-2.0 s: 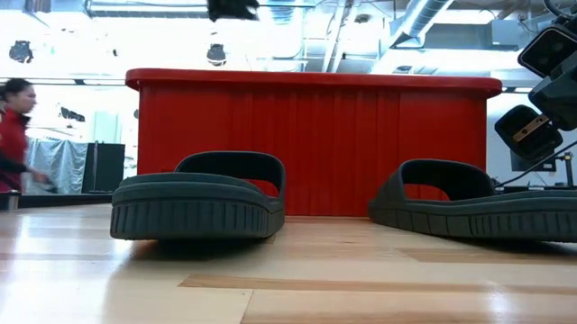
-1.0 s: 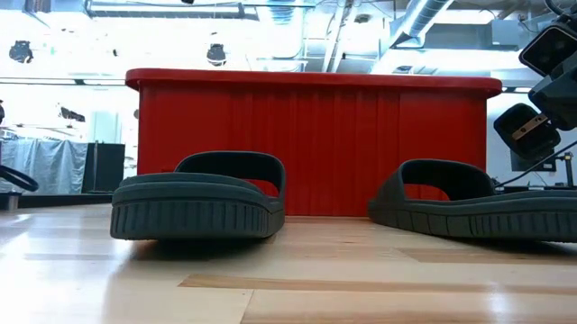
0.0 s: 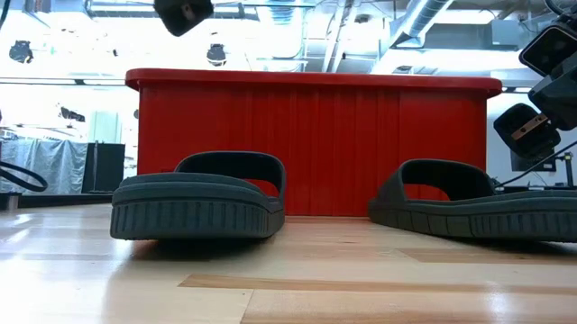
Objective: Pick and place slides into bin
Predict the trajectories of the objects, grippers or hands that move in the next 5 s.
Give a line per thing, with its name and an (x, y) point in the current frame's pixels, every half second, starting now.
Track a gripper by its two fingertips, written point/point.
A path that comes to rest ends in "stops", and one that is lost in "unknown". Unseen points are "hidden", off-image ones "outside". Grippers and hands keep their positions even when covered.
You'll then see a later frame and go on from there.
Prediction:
black slide sandal: (198, 198) (198, 198) (198, 198) (198, 198) (198, 198) (198, 198) (198, 198) (236, 122) (273, 47) hidden (314, 4)
robot's left gripper: outside outside (145, 60)/(56, 26) (228, 54)/(196, 33) (232, 127)/(217, 142) (241, 129)/(233, 142) (238, 154)/(229, 167) (227, 199)/(225, 202) (261, 75)/(261, 75) outside outside

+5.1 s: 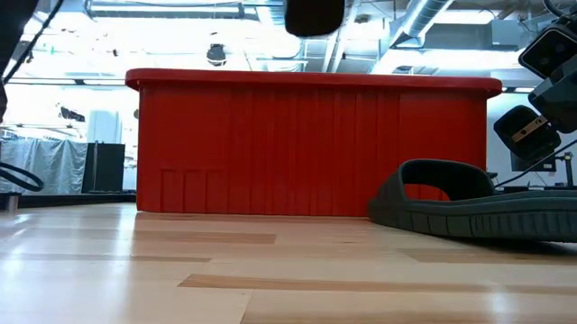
black slide sandal: (314, 4) (319, 67) (313, 86) hidden hidden hidden hidden hidden hidden hidden hidden
robot's left gripper: outside (311, 71)/(311, 71) (315, 110)/(315, 110) (325, 141)/(325, 141) (323, 162)/(323, 162) (323, 173)/(323, 173) (324, 171)/(325, 172) (321, 167)/(325, 173) (321, 165)/(324, 174) (326, 153)/(329, 159) (317, 107)/(321, 104)

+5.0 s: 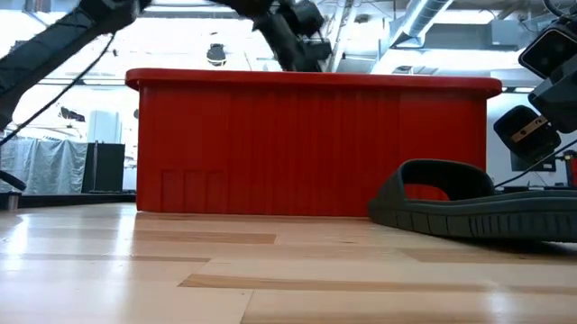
robot's left gripper: (319, 112)/(323, 110) (302, 22)/(305, 9) outside outside outside outside outside outside outside outside outside
robot's right gripper: (538, 102)/(538, 102) (538, 102)/(538, 102) (538, 102)/(538, 102) (538, 102)/(538, 102) (538, 102)/(538, 102) (538, 102)/(538, 102) (518, 77)/(518, 77) (503, 25)/(503, 25) outside outside outside

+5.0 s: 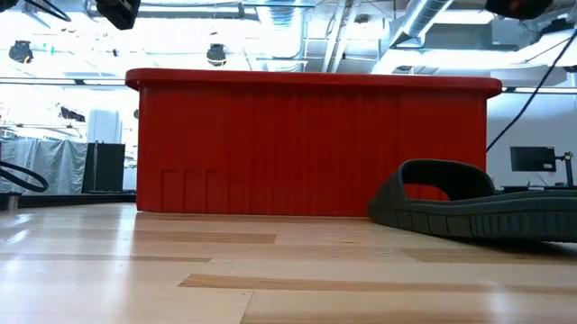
black slide sandal: (483, 206) (483, 206) (483, 206) (485, 210) (492, 210) (526, 182) (555, 155) hidden hidden hidden (346, 63)
robot's right gripper: outside outside/(549, 78) outside/(567, 203) outside/(531, 246) (561, 264)/(554, 261) outside outside outside outside outside (354, 41)/(354, 41)

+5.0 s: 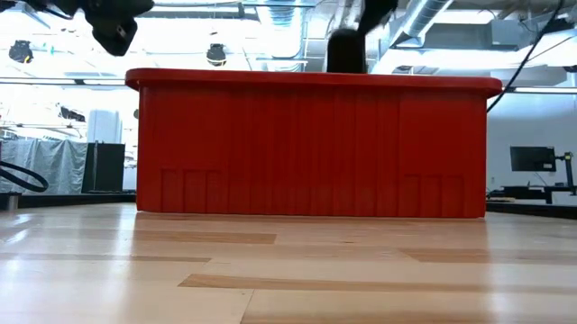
robot's left gripper: outside (155, 14)/outside (152, 22)/outside (151, 20)/outside (148, 17)/outside (148, 17)/outside (148, 18)/outside (148, 18)/outside (148, 18)/outside outside outside
robot's right gripper: (354, 41)/(354, 41) (364, 113)/(364, 113) (366, 124)/(366, 124) (367, 130)/(367, 130) (384, 164)/(384, 164) (379, 169)/(378, 171) (381, 168)/(378, 171) (394, 167)/(389, 171) (377, 147)/(375, 150) (350, 106)/(355, 108) (335, 51)/(343, 57)

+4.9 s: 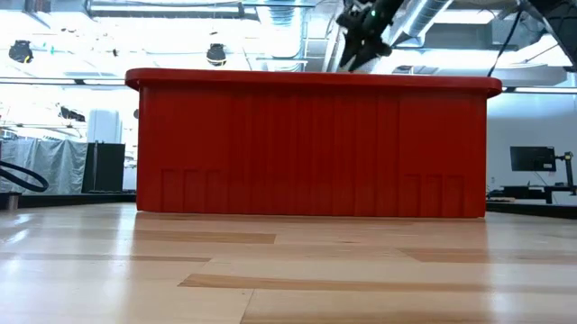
robot's left gripper: outside outside outside outside outside (120, 18)/outside (120, 16)/outside (122, 25)/outside (120, 53)/(97, 27) stops
robot's right gripper: (339, 66)/(347, 71) outside outside outside outside outside outside outside outside outside/(526, 7) (564, 16)/(520, 43)

